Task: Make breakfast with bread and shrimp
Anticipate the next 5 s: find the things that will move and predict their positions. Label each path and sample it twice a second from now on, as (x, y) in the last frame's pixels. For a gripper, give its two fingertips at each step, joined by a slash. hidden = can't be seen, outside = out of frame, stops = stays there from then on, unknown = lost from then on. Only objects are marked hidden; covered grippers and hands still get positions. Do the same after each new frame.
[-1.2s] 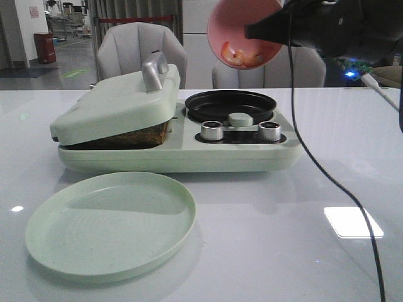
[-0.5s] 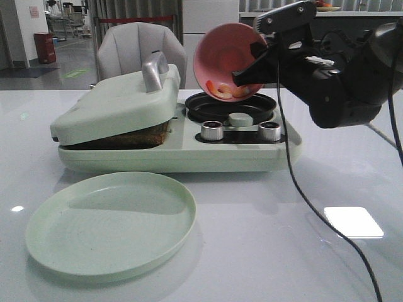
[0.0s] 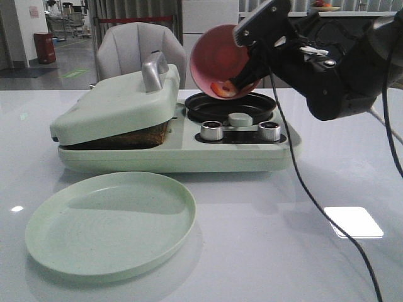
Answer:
pink bowl: (227, 62) (228, 65) (272, 41) (316, 38) (357, 109) (350, 143) (351, 148) stops
shrimp: (221, 90) (216, 111) stops
shrimp: (237, 88) (241, 113) stops
black robot gripper: (232, 82)/(243, 86) (234, 87)/(244, 91) (288, 51)/(300, 55) (339, 39)/(353, 44) (381, 110)/(395, 116) (372, 143)/(392, 152) (370, 120)/(399, 126) (379, 55)/(402, 60) outside outside outside

